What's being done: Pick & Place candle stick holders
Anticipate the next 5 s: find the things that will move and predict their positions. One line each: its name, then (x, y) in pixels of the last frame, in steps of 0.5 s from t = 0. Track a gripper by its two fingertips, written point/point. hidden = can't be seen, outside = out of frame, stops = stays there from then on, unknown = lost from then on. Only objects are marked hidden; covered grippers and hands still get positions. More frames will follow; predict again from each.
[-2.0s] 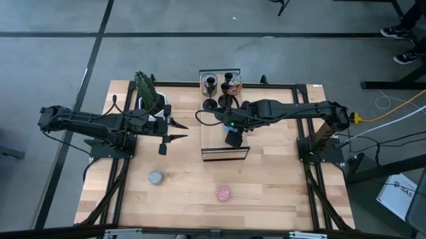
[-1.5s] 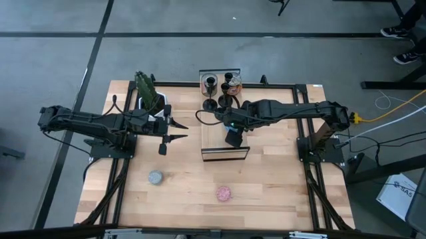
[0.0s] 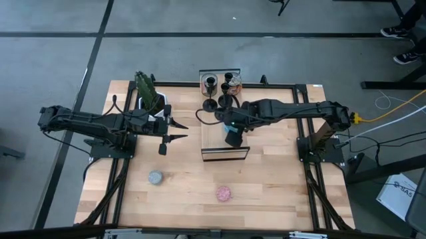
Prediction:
robot's right gripper: (229, 134)/(236, 121) (234, 135)/(239, 122) (234, 136)/(240, 121) (235, 134)/(243, 117) (237, 157)/(240, 137) (237, 187)/(234, 166) (230, 206)/(226, 186) (222, 203)/(220, 184) (222, 202)/(221, 184) (222, 198)/(222, 185) (220, 195)/(221, 181)

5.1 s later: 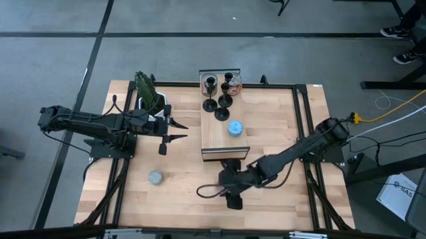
pink candle tin: (224, 186) (223, 170) (220, 147) (220, 133) stops
robot's right gripper: (221, 194)/(221, 180) (221, 182)/(220, 167) (217, 157)/(216, 142) (217, 141)/(219, 128) (217, 137)/(221, 124) (217, 136)/(222, 123) (216, 137)/(222, 121) (218, 139)/(224, 122) (223, 147)/(229, 130) (236, 139)/(248, 127) (241, 128)/(249, 124)

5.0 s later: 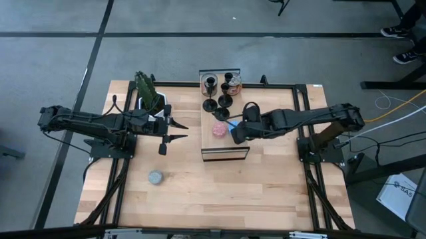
robot's right gripper: (241, 128)/(249, 124) (244, 126)/(246, 125) (242, 129)/(244, 128) (240, 129)/(241, 128) (239, 128)/(239, 127) (226, 132)/(226, 129) (242, 146)/(242, 144) (260, 171)/(259, 169) (269, 174)/(268, 172) (268, 163)/(267, 161) (263, 148)/(263, 145)

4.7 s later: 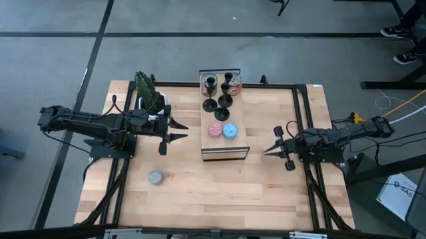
robot's left gripper: (189, 129)/(188, 135) (189, 129)/(188, 135) (188, 137)/(186, 142) (179, 148)/(176, 154) (166, 165)/(160, 176) (160, 169)/(153, 182) (159, 171)/(153, 183) (159, 171)/(153, 183) (160, 169)/(154, 181) (161, 169)/(156, 181) (164, 171)/(158, 183)
robot's right gripper: (265, 156)/(264, 153) (263, 147)/(263, 145) stops

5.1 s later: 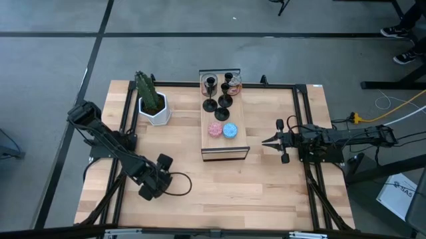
grey candle tin: hidden (181, 174) (200, 164) (215, 151) (218, 142) (219, 139) (219, 139) stops
robot's left gripper: (167, 173)/(161, 184) (186, 172)/(178, 183) (206, 162)/(199, 175) (221, 143)/(218, 158) (224, 132)/(223, 146) (222, 134)/(221, 148) (221, 133)/(220, 147) (220, 132)/(220, 148) (220, 129)/(220, 146) (205, 125)/(205, 141) (183, 123)/(184, 135)

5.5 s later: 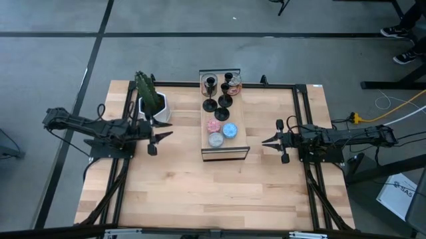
robot's left gripper: (173, 126)/(174, 132) (167, 127)/(167, 132) (167, 130)/(168, 134) (167, 137)/(167, 141) (169, 126)/(170, 130) (169, 117)/(170, 121) stops

